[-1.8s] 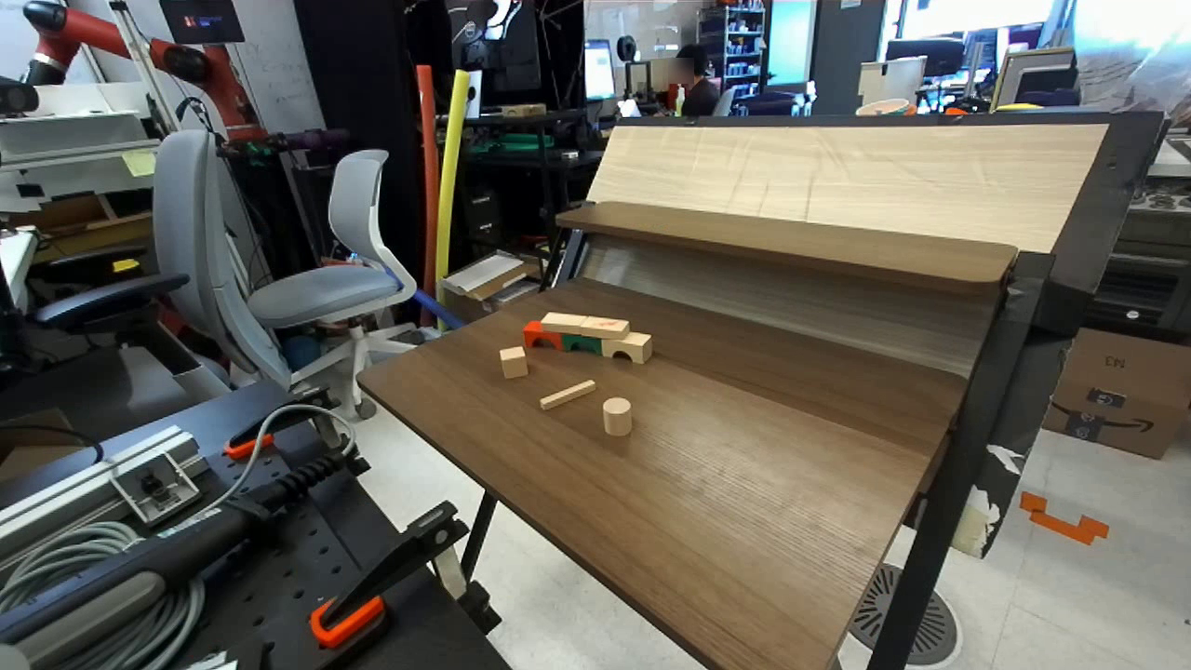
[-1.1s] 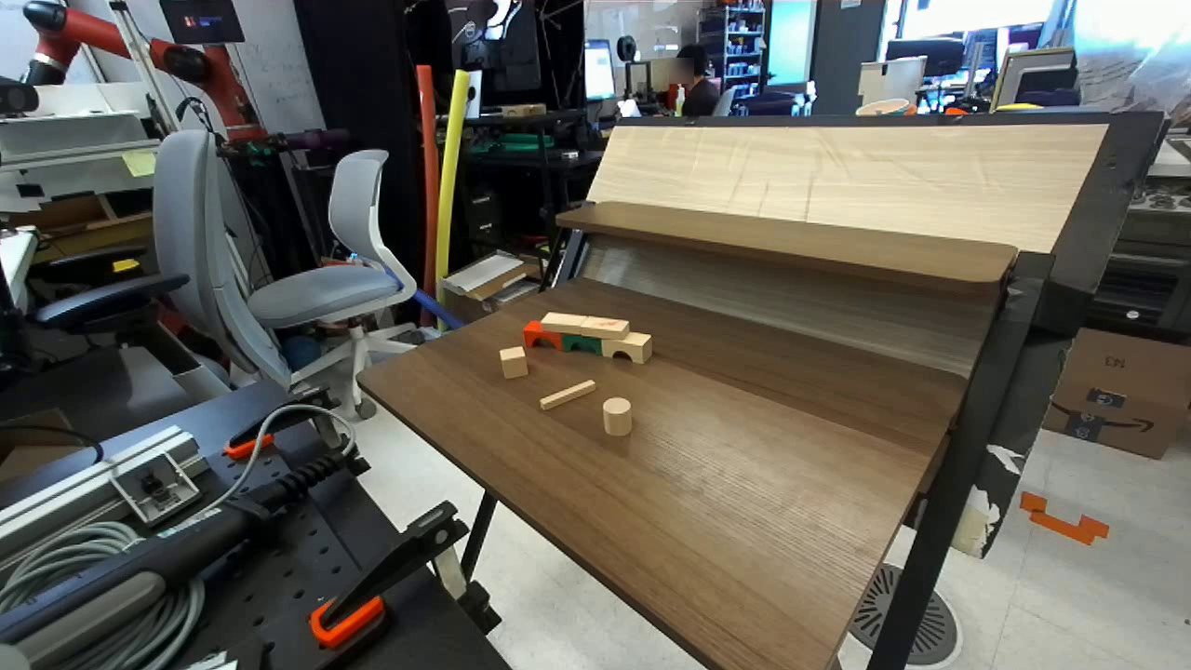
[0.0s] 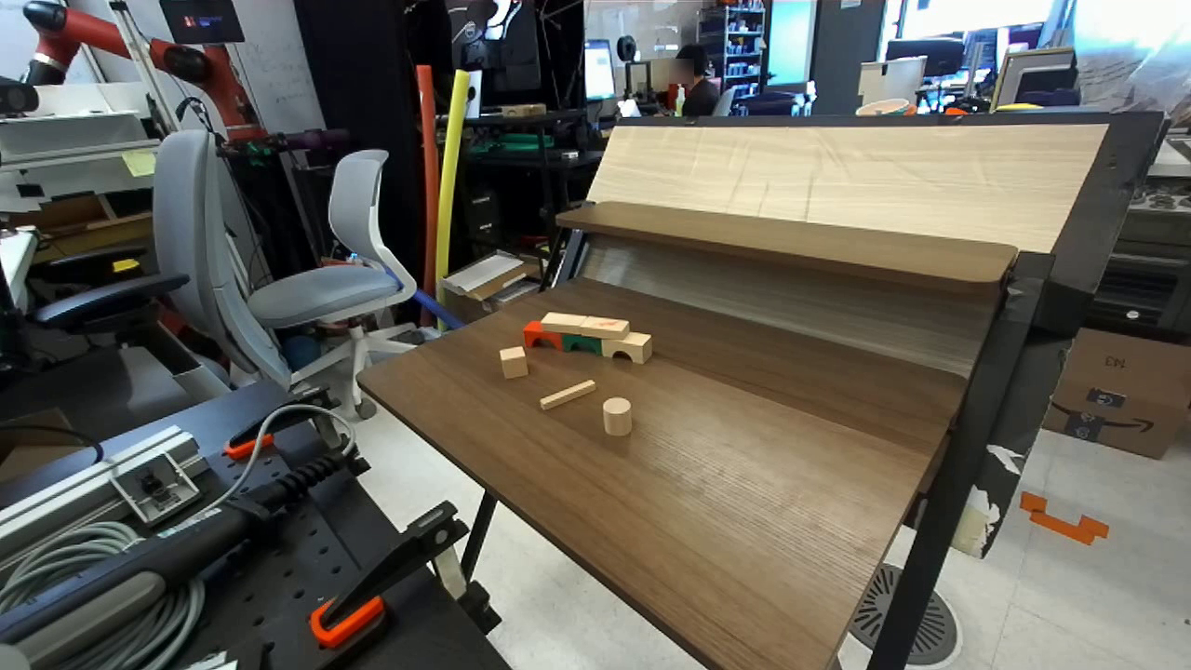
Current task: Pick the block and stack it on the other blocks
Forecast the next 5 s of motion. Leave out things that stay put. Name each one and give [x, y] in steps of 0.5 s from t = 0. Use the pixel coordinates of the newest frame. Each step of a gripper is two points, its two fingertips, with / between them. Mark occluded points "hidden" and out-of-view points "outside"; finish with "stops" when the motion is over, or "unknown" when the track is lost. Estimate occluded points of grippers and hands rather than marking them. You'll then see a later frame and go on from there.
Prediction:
gripper: outside outside outside outside outside outside outside [281, 60]/[328, 81] [461, 172]/[491, 161] [457, 158]/[486, 149] [499, 201]/[517, 184]

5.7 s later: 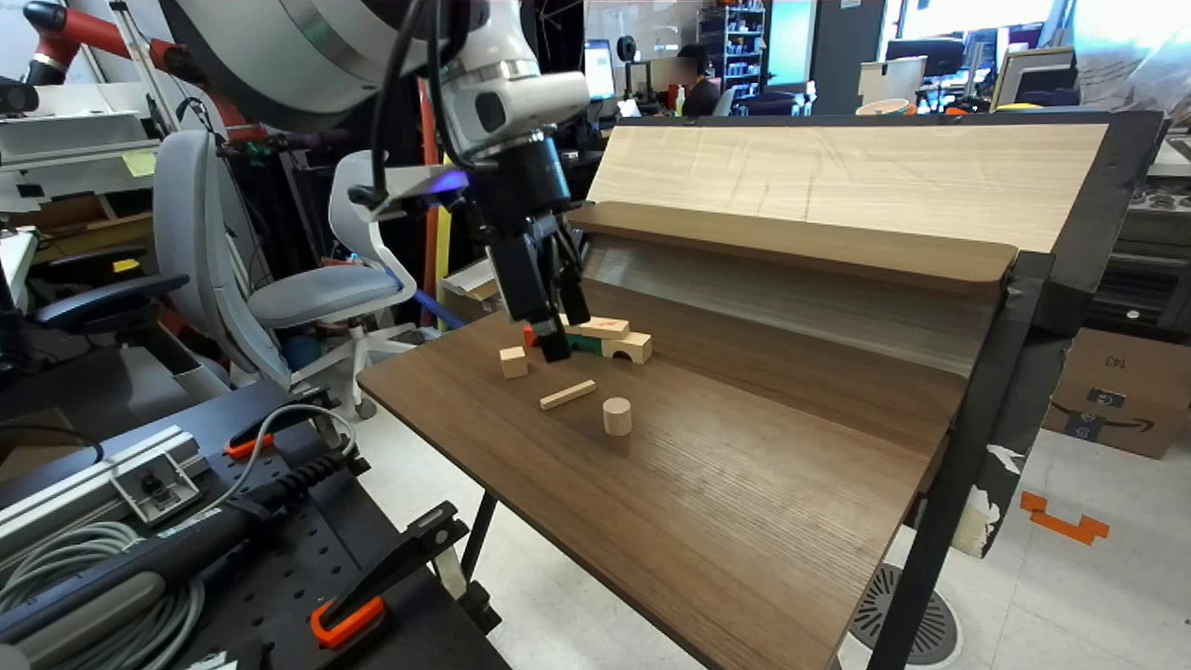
gripper: [561, 356]/[580, 323] [573, 373]/[588, 341] [573, 373]/[589, 341] [573, 373]/[589, 341] [573, 373]/[589, 341] [576, 373]/[591, 341] [575, 359]/[587, 317] [533, 375]/[545, 332] [470, 364]/[477, 321] [495, 362]/[493, 321] [532, 356]/[522, 320]

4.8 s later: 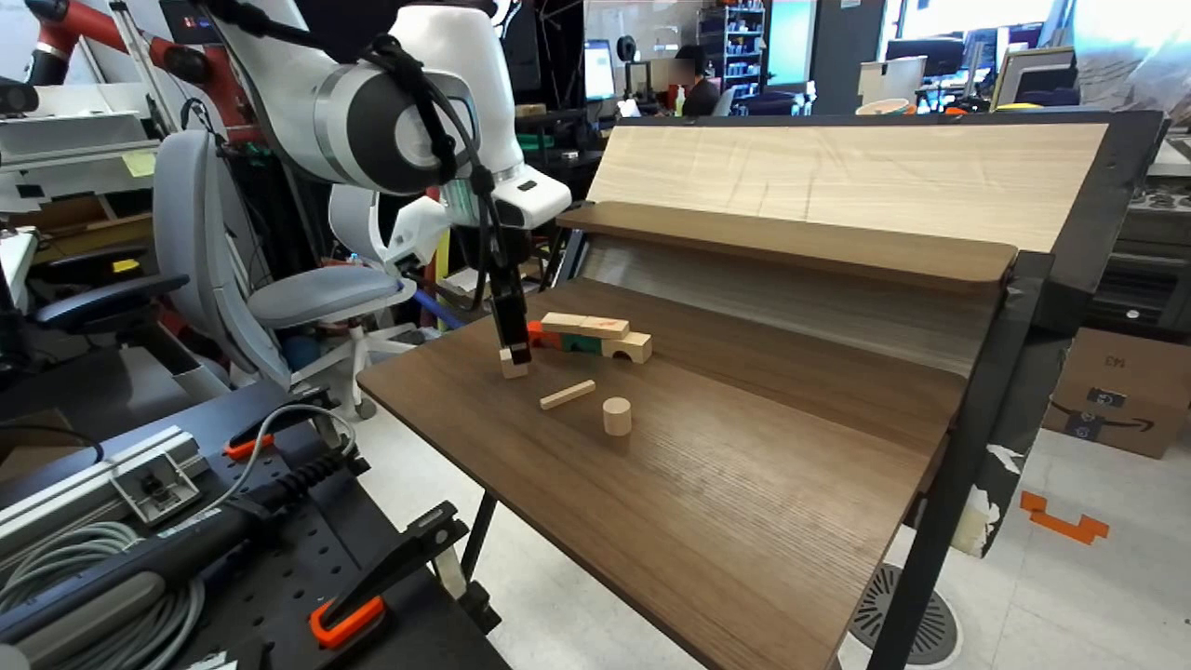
small wooden cube block: [514, 361] [514, 361] [514, 361] [514, 361] [514, 361] [517, 356] [523, 346] [530, 336] [543, 319] [560, 298] [567, 290]
gripper: [523, 358]/[516, 320] [533, 359]/[522, 325] [530, 363]/[521, 330] [522, 367]/[513, 334] [524, 378]/[515, 345] [522, 380]/[513, 352] [526, 366]/[523, 354] [532, 348]/[531, 337] [554, 324]/[555, 313] [570, 300]/[574, 289] [565, 305]/[573, 294]

